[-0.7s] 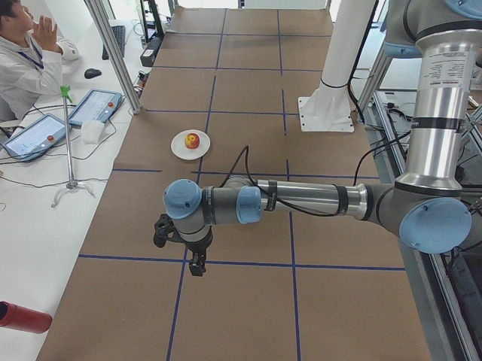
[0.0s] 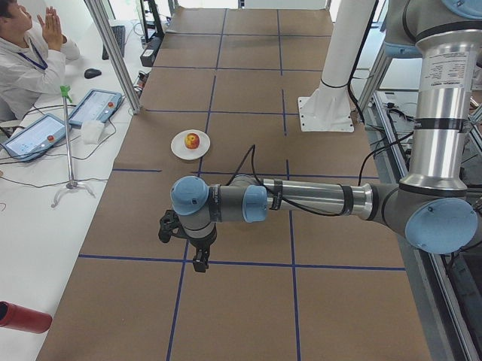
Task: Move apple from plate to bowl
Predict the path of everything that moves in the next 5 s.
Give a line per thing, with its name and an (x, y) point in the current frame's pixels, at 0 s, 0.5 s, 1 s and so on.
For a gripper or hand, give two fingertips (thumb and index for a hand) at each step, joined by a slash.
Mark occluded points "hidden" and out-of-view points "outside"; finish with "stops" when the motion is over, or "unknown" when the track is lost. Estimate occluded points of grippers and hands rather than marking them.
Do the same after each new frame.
red and yellow apple: (192, 141) (192, 141) (192, 141) (192, 141) (192, 141) (192, 141) (200, 149) (210, 160) (222, 174) (236, 192) (239, 199)
black robot gripper: (200, 272)/(202, 266) (200, 213)/(202, 207) (200, 158)/(202, 152) (196, 149)/(197, 142) (194, 148)/(196, 141) (192, 147)/(194, 139) (200, 156)/(202, 148) (210, 169)/(212, 160) (223, 184)/(224, 175) (236, 202)/(237, 193) (240, 208)/(240, 199)
hand on the left: (38, 16)/(47, 8) (31, 21)/(38, 12) (25, 26)/(30, 16) (35, 24)/(41, 13) (34, 25)/(40, 15) (33, 27)/(39, 17) (33, 28)/(38, 17) (33, 29)/(38, 17) (33, 28)/(38, 18) (34, 27)/(38, 21) (37, 28)/(42, 22)
hand on the right: (44, 17)/(51, 8) (37, 22)/(42, 13) (32, 25)/(35, 17) (40, 23)/(45, 12) (39, 25)/(44, 15) (39, 26)/(43, 17) (38, 27)/(42, 17) (37, 27)/(42, 16) (37, 28)/(41, 17) (37, 29)/(41, 21) (40, 30)/(44, 23)

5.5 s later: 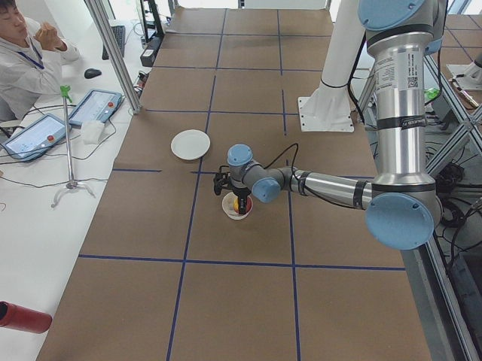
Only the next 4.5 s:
black robot gripper: (242, 214)/(243, 205) (241, 211)/(242, 202) (237, 210)/(239, 201) (221, 225)/(222, 217) (204, 241)/(206, 234) (189, 255)/(191, 249) (192, 254)/(194, 248) (193, 252)/(195, 245) (190, 247)/(193, 241) (188, 243)/(191, 237)
hand on the left: (39, 30)/(45, 23) (37, 31)/(44, 24) (35, 32)/(43, 25) (34, 31)/(41, 24) (34, 30)/(39, 23) (34, 29)/(37, 22) (41, 24)/(42, 12) (46, 23)/(48, 9) (51, 26)/(56, 14) (54, 29)/(62, 17)
hand on the right: (42, 31)/(47, 24) (42, 32)/(49, 26) (42, 32)/(50, 28) (41, 32)/(48, 27) (41, 31)/(47, 26) (40, 30)/(45, 25) (45, 22)/(48, 10) (50, 20)/(52, 6) (55, 28)/(59, 16) (58, 34)/(65, 23)

